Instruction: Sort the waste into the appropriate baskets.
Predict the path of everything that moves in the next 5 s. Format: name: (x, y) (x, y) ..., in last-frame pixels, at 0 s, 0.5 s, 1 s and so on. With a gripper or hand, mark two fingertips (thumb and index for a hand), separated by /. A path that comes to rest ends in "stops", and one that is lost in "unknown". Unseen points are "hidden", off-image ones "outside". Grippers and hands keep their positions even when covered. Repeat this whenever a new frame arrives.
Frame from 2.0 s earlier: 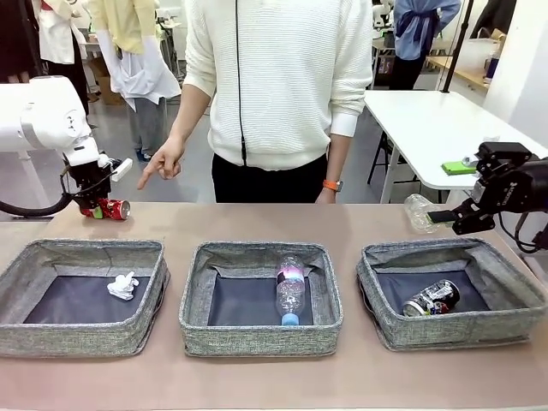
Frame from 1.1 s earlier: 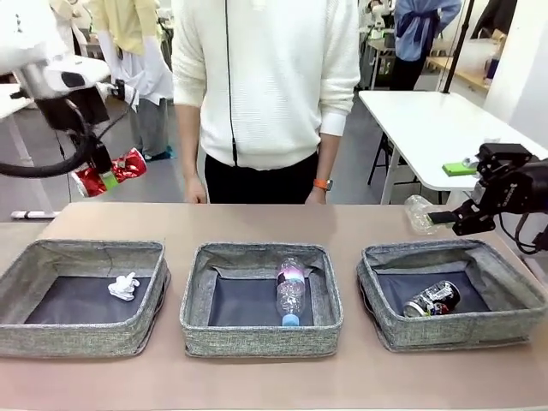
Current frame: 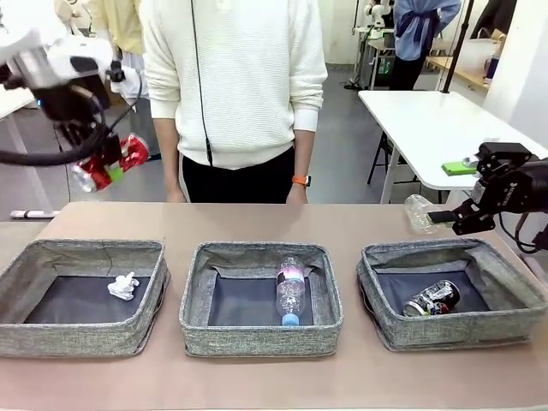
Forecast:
crushed red can: (110, 163) (175, 105) (236, 77) (248, 67) (249, 67) (249, 67) (249, 67) (249, 67) (249, 67) (316, 156) (407, 232)
hand on the left: (186, 206)/(180, 219) (187, 206)/(181, 219) (196, 208)/(190, 221) (211, 207)/(205, 220) (217, 206)/(210, 218) stops
hand on the right: (287, 205)/(290, 217) (291, 203)/(295, 215) (300, 204)/(304, 216) (310, 207)/(314, 219) (315, 208)/(318, 221) (311, 200)/(316, 211) (350, 187)/(362, 199) (365, 190)/(395, 209) (367, 190)/(401, 210) stops
robot's left gripper: (119, 175)/(109, 171) (180, 119)/(164, 114) (267, 96)/(242, 97) (268, 83)/(243, 84) (270, 84)/(246, 85) (270, 84)/(246, 85) (270, 84)/(246, 85) (270, 84)/(246, 85) (270, 84)/(246, 85) (321, 149)/(298, 149) (432, 241)/(412, 238)
robot's right gripper: (432, 217)/(445, 169) (432, 217)/(446, 169) (432, 217)/(446, 169) (432, 217)/(446, 169) (432, 217)/(446, 169) (432, 217)/(446, 169) (432, 217)/(446, 169) (432, 217)/(446, 169) (432, 217)/(446, 169) (502, 218)/(521, 169) outside

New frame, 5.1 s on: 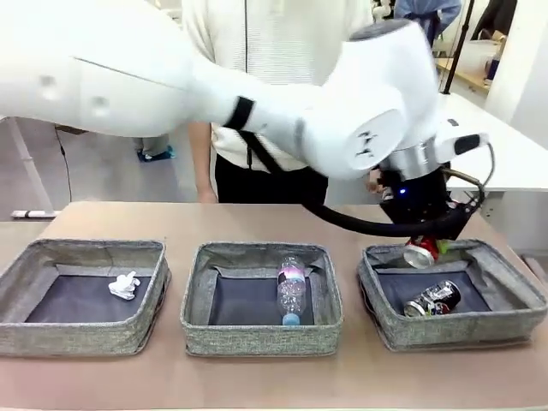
crushed red can: (426, 245) (422, 233) (418, 248) (414, 263) (410, 275) stops
black can: (432, 301) (432, 301) (439, 304) (446, 307) (451, 310) stops
hand on the left: (218, 205)/(211, 218) (215, 205)/(209, 218) (214, 206)/(208, 219) (212, 206)/(206, 219) (210, 206)/(204, 219) (201, 206)/(195, 218) (192, 205)/(186, 218) (197, 205)/(191, 218) (213, 205)/(207, 218) (221, 205)/(214, 218) (221, 205)/(213, 218)
hand on the right: (371, 190)/(404, 211) (369, 190)/(402, 210) (345, 186)/(370, 201) (322, 181)/(338, 191) (303, 179)/(312, 186) (300, 189)/(307, 198) (298, 198)/(303, 209) (302, 204)/(306, 217) (313, 206)/(316, 219) (330, 192)/(334, 206) (352, 173)/(362, 186)
robot's left gripper: (440, 246)/(422, 241) (437, 237)/(421, 232) (457, 238)/(413, 223) (463, 236)/(418, 221) (481, 219)/(428, 211) (339, 126)/(291, 146) (133, 125)/(123, 178) (36, 122)/(43, 182) (58, 136)/(60, 195) stops
robot's right gripper: outside outside outside outside outside (528, 208)/outside (440, 210)/(455, 162) (415, 195)/(433, 146) stops

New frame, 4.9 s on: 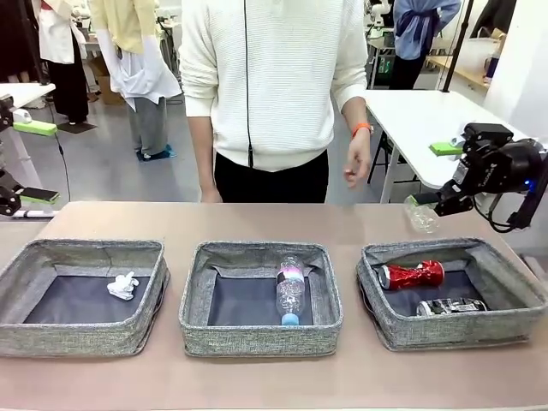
hand on the right: (346, 174)/(350, 187) (377, 169)/(410, 181) (375, 170)/(409, 181) (371, 170)/(406, 183) (371, 170)/(406, 183) (371, 170)/(406, 183) (371, 170)/(405, 183) (371, 171)/(405, 185) stops
robot's right gripper: (416, 199)/(433, 150) (416, 199)/(433, 150) (416, 199)/(433, 150) (415, 203)/(399, 179) (476, 166)/(446, 160) (494, 178)/(456, 175) (485, 192)/(449, 189) (452, 204)/(421, 197) (439, 217)/(410, 209) (443, 218)/(413, 211) (434, 225)/(413, 220)

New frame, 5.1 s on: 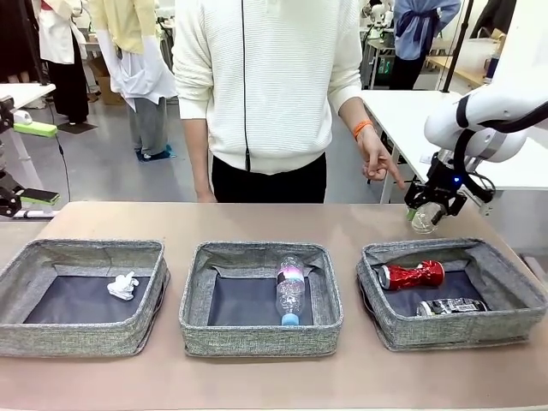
clear plastic cup: (425, 215) (425, 215) (429, 218) (431, 218) (457, 214) (483, 210) (467, 213) (414, 189) (323, 151) (264, 99) (270, 83)
hand on the left: (216, 205)/(209, 218) (216, 205)/(209, 218) (216, 205)/(209, 218) (215, 206)/(208, 219) (206, 206)/(199, 219) (197, 205)/(191, 218) (187, 207)/(181, 220) (188, 207)/(183, 219) (195, 207)/(190, 220) (209, 207)/(203, 219) (212, 207)/(205, 220)
hand on the right: (371, 174)/(403, 188) (370, 174)/(403, 188) (370, 175)/(402, 189) (370, 176)/(402, 190) (336, 189)/(355, 202) (303, 203)/(307, 215) (293, 203)/(297, 215) (295, 203)/(299, 215) (302, 204)/(305, 217) (313, 208)/(316, 221) (318, 210)/(322, 222)
robot's right gripper: (434, 225)/(414, 219) (425, 222)/(423, 221) (424, 223)/(424, 223) (426, 222)/(425, 222) (467, 175)/(467, 175) (468, 223)/(468, 223) (468, 226)/(468, 226) (412, 201)/(412, 201) (311, 168)/(311, 168) (253, 113)/(253, 113) (259, 105)/(259, 105)

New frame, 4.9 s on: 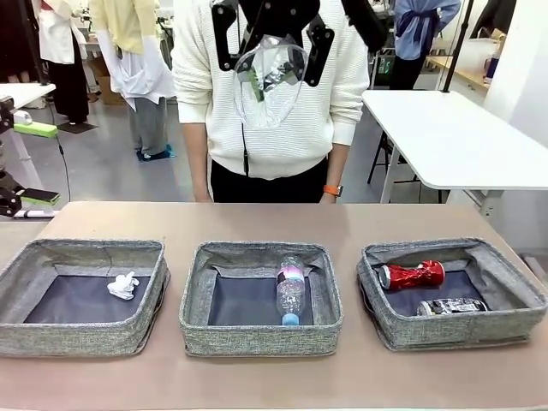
clear plastic cup: (270, 82) (271, 85) (271, 85) (271, 85) (271, 85) (271, 85) (265, 125) (250, 225) (239, 280) (242, 278) (243, 287)
hand on the right: (319, 211)/(322, 223) (317, 210)/(320, 222) (316, 209)/(319, 221) (297, 192)/(296, 207) (266, 182)/(266, 202) (253, 195)/(261, 216) (253, 194)/(261, 215) (253, 194)/(261, 216) outside outside outside
robot's right gripper: (258, 104)/(258, 104) (259, 106)/(259, 106) (258, 106)/(258, 106) (258, 106)/(258, 106) (258, 106)/(258, 106) (258, 106)/(258, 106) (259, 111)/(259, 111) (238, 274)/(238, 274) (232, 279)/(232, 279) (258, 273)/(212, 269) (254, 273)/(220, 270)

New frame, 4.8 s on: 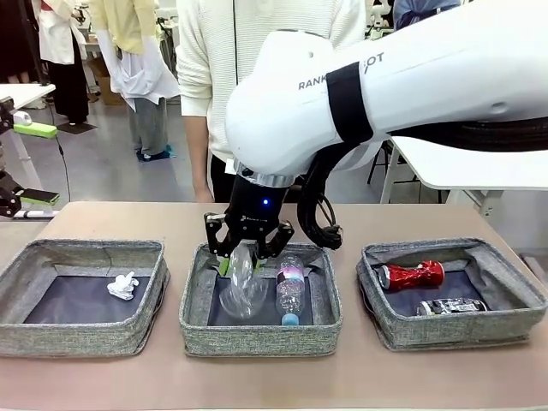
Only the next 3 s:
clear plastic cup: (244, 283) (240, 291) (239, 296) stops
hand on the left: (214, 205)/(207, 218) (212, 205)/(205, 218) (204, 205)/(197, 218) (191, 206)/(185, 219) (190, 206)/(184, 218) (202, 205)/(196, 218) (214, 205)/(207, 218)
hand on the right: outside outside outside (295, 203)/(302, 212) (295, 204)/(300, 215) (304, 205)/(307, 217) (313, 206)/(316, 219)
robot's right gripper: (248, 273)/(224, 271) (264, 272)/(214, 268) (248, 267)/(197, 254) (337, 186)/(326, 125) (470, 190)/(474, 132) (478, 200)/(484, 144) (479, 198)/(485, 141)

